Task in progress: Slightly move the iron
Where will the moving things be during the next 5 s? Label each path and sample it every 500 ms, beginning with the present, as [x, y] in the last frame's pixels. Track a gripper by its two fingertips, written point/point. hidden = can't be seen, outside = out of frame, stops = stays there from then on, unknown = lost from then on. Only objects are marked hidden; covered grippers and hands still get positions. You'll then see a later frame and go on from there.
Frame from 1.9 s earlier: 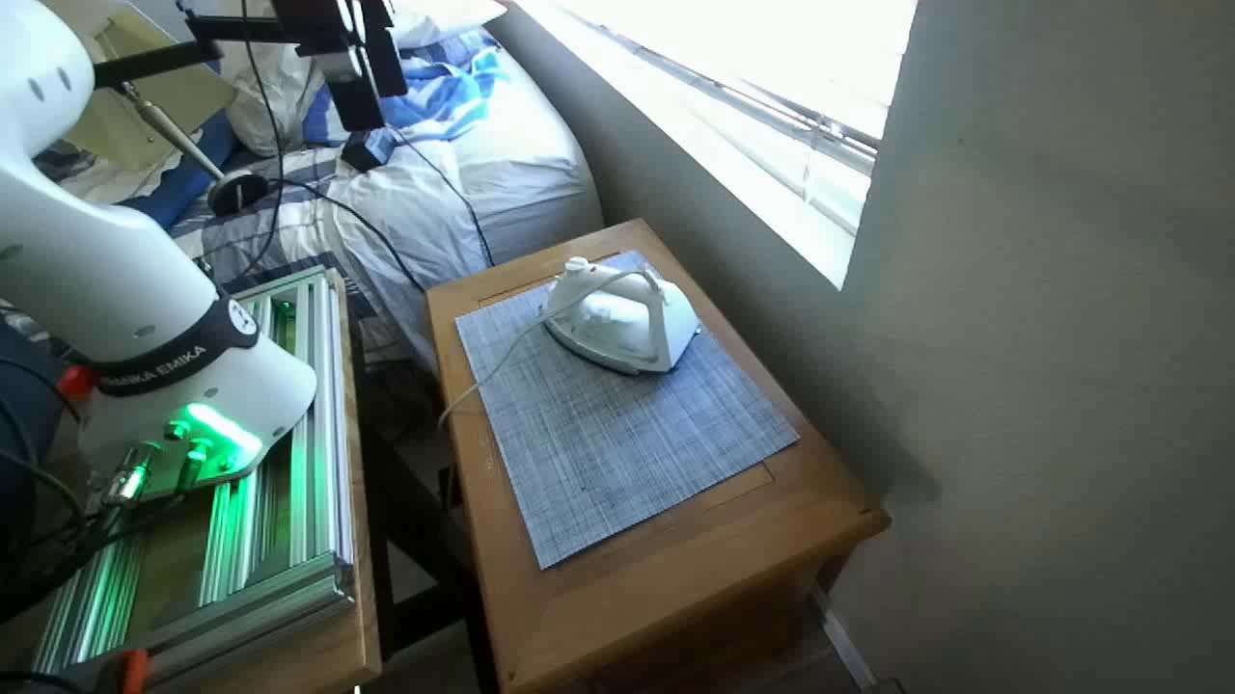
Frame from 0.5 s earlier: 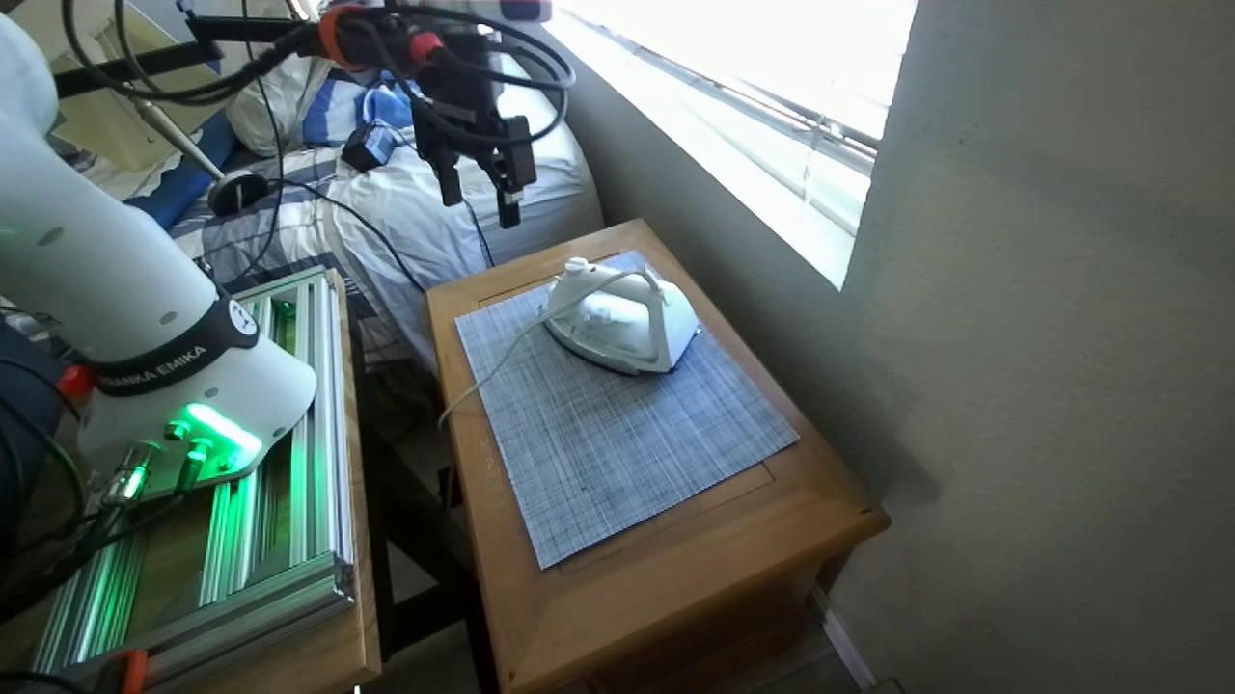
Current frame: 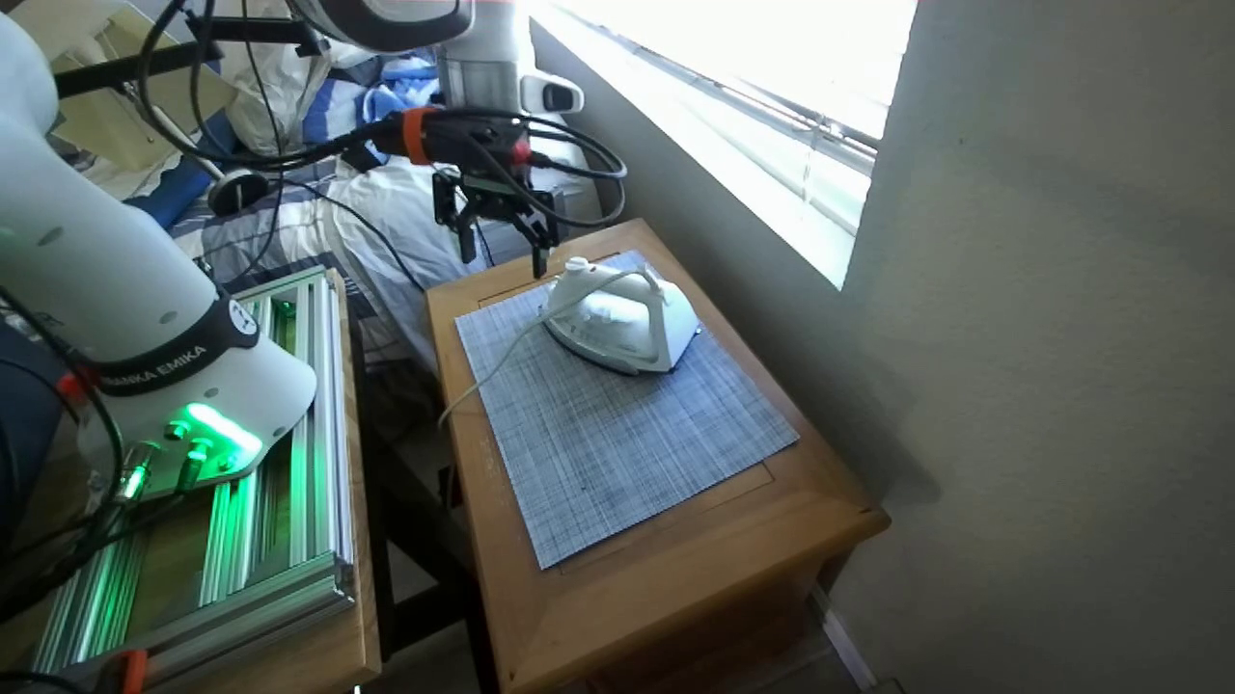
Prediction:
gripper: [539, 275]/[474, 261] [544, 318]/[479, 306] [555, 317]/[492, 306] [569, 335]/[509, 321] [562, 343]/[532, 333] [556, 330]/[556, 330] [560, 321]/[559, 321] [569, 316]/[569, 315] stops

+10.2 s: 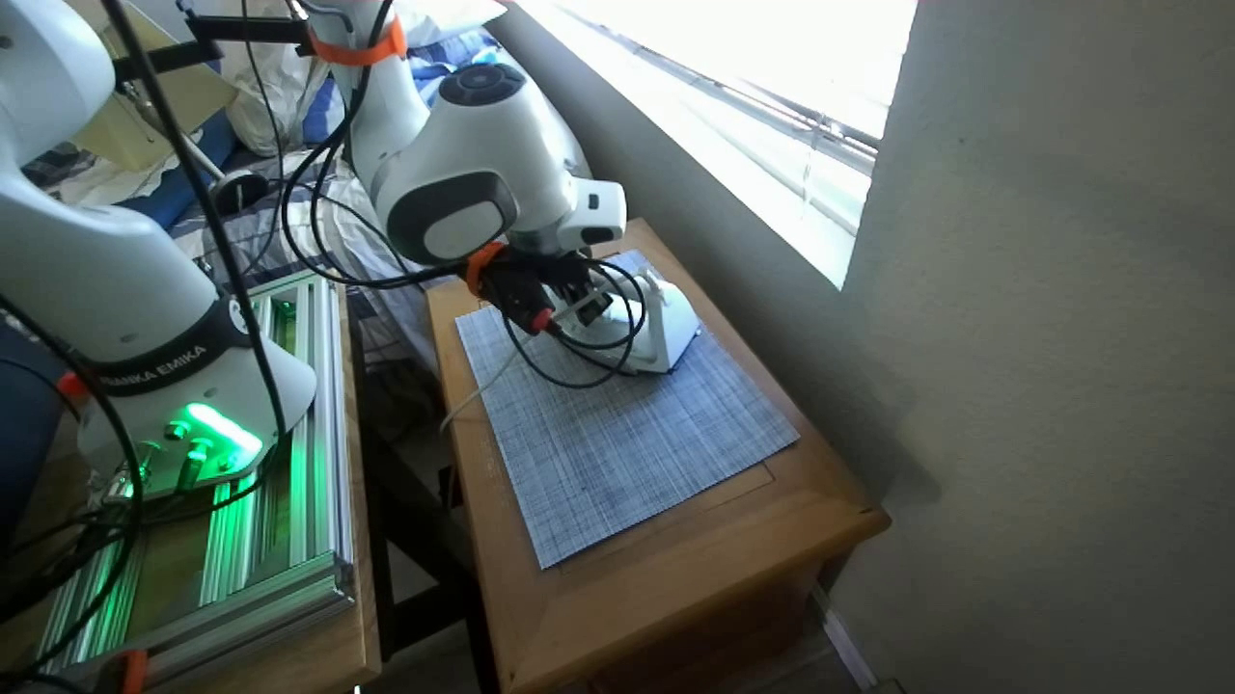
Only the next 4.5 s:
gripper: [587, 319]/[587, 319] [588, 317]/[587, 317] [588, 316]/[587, 316] [588, 317]/[587, 316] [589, 316]/[588, 316] [592, 314]/[591, 313] [603, 321]/[581, 298] [603, 333]/[565, 289] [591, 341]/[550, 297] [597, 316]/[552, 272]

